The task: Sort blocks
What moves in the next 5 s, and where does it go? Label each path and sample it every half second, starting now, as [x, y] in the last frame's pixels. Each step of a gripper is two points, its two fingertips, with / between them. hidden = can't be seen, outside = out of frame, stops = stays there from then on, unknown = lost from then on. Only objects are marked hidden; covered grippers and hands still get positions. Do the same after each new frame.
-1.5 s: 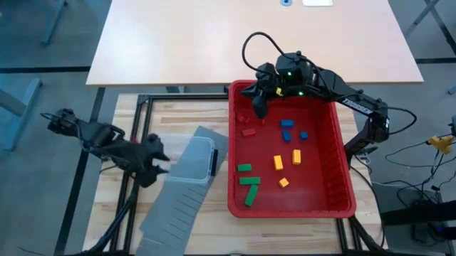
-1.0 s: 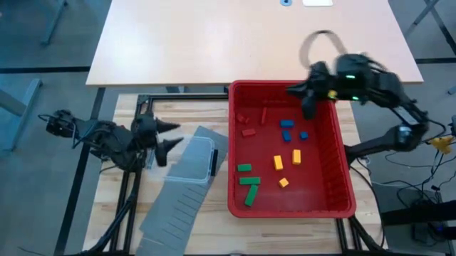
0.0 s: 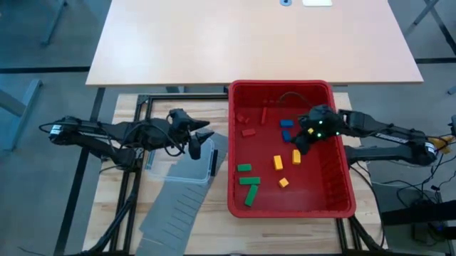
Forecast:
yellow rectangular block: [278, 163] [278, 163] [278, 163] [278, 163] [277, 164] [271, 152] [259, 131] [238, 124] [223, 132] [221, 133] [213, 136]
robot's left gripper: [209, 123]/[214, 131] [210, 123]/[214, 131] [211, 125]/[214, 133] [211, 127]/[214, 134] [211, 127]/[214, 134] [211, 129]/[214, 136] [214, 132]/[215, 139] [216, 119]/[217, 125] [221, 121]/[220, 127] [225, 128]/[223, 132] [222, 129]/[221, 132]
robot's right gripper: [289, 140]/[289, 139] [288, 154]/[289, 153] [273, 158]/[279, 155] [273, 166]/[280, 162] [272, 167]/[278, 165] [271, 161]/[274, 160] [258, 126]/[259, 125] [240, 127]/[241, 125] [222, 136]/[221, 133] [222, 136]/[221, 133] [222, 134]/[221, 129]

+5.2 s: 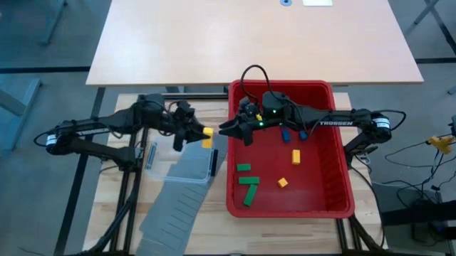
yellow rectangular block: [207, 138] [190, 149] [197, 155] stops
yellow rectangular block: [296, 157] [296, 157] [296, 157] [296, 157] [296, 157] [296, 157] [296, 157] [289, 153] [281, 149] [269, 131] [252, 109]
robot's left gripper: [212, 132]/[212, 135] [190, 145]/[190, 149] [189, 142]/[193, 152] [188, 141]/[193, 150] [189, 140]/[193, 150] [189, 140]/[193, 150] [189, 140]/[193, 150] [189, 140]/[193, 150] [190, 139]/[195, 148] [206, 121]/[206, 131] [214, 117]/[211, 126]
robot's right gripper: [222, 131]/[221, 127] [222, 128]/[222, 125] [247, 132]/[249, 131] [282, 133]/[285, 131] [285, 145]/[293, 142] [289, 147]/[296, 147] [292, 155]/[301, 154] [284, 159]/[292, 157] [283, 158]/[288, 157] [263, 115]/[265, 116] [251, 106]/[251, 106]

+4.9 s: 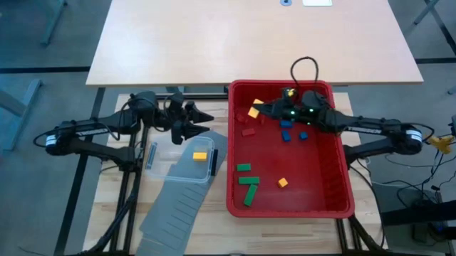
yellow rectangular block: [256, 109] [236, 111] [224, 114] [224, 117] [224, 117] [224, 117] [223, 117] [220, 119] [210, 134] [195, 158] [184, 167]
robot's left gripper: [213, 118]/[210, 128] [216, 119]/[216, 121] [215, 120]/[217, 125] [221, 118]/[222, 125] [223, 118]/[223, 124] [224, 116]/[224, 123] [227, 120]/[227, 124] [227, 120]/[227, 123] [201, 136]/[201, 139] [175, 154]/[177, 158] [177, 150]/[182, 160]
robot's right gripper: [256, 104]/[256, 105] [230, 110]/[231, 109] [223, 113]/[223, 111] [223, 115]/[223, 113] [223, 115]/[223, 113] [223, 114]/[223, 113] [223, 114]/[223, 113] [223, 114]/[223, 112] [223, 117]/[223, 112] [230, 125]/[233, 121] [268, 161]/[273, 154]

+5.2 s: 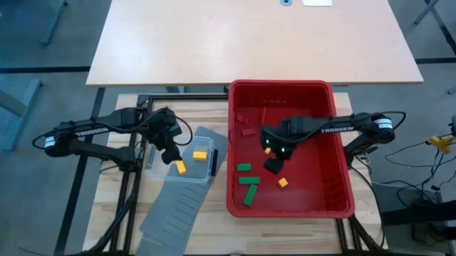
yellow cube: [283, 183] [283, 183] [283, 183] hidden hidden hidden [254, 143] [242, 129] [226, 121] [218, 121] [212, 123]
robot's left gripper: [177, 150]/[182, 159] [177, 150]/[182, 159] [177, 150]/[182, 159] [177, 150]/[182, 159] [177, 150]/[182, 159] [177, 150]/[183, 159] [192, 138]/[196, 147] [204, 109]/[207, 125] [217, 108]/[220, 125] [220, 110]/[222, 128] [222, 118]/[223, 124]
robot's right gripper: [273, 168]/[278, 161] [278, 182]/[284, 177] [277, 185]/[284, 180] [280, 185]/[287, 180] [281, 182]/[287, 177] [285, 182]/[288, 180] [265, 167]/[269, 164] [244, 122]/[245, 121] [226, 118]/[226, 119] [221, 120]/[221, 121] [217, 121]/[217, 122]

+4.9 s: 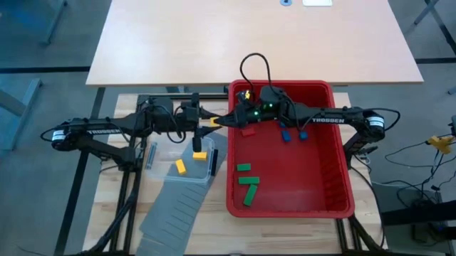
yellow cube: [214, 122] [201, 130] [182, 145] [194, 160] [202, 164] stops
robot's left gripper: [222, 117]/[223, 125] [216, 123]/[217, 129] [188, 145]/[188, 150] [184, 149]/[185, 158] stops
robot's right gripper: [217, 120]/[217, 121] [218, 122]/[218, 123] [227, 123]/[230, 123] [264, 132]/[270, 129] [287, 135]/[294, 131] [302, 142]/[309, 138] [299, 139]/[305, 135] [300, 135]/[302, 128] [306, 135]/[309, 128] [304, 138]/[307, 132] [301, 138]/[305, 133]

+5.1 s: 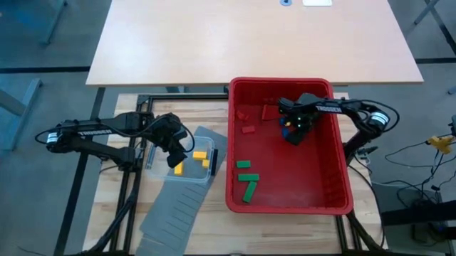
blue cube: hidden hidden hidden hidden [293, 133] hidden hidden hidden hidden [226, 124] [222, 129]
robot's left gripper: [185, 152]/[187, 157] [185, 152]/[187, 157] [185, 152]/[187, 157] [185, 152]/[187, 157] [185, 152]/[187, 157] [185, 152]/[187, 157] [187, 151]/[188, 157] [207, 127]/[208, 134] [215, 109]/[217, 120] [225, 116]/[226, 133] [230, 126]/[231, 133]
robot's right gripper: [301, 138]/[305, 133] [298, 137]/[301, 133] [294, 137]/[299, 133] [288, 136]/[296, 132] [288, 135]/[294, 132] [291, 137]/[294, 135] [280, 131]/[284, 129] [264, 101]/[266, 101] [238, 114]/[238, 114] [224, 126]/[224, 127] [223, 131]/[223, 132]

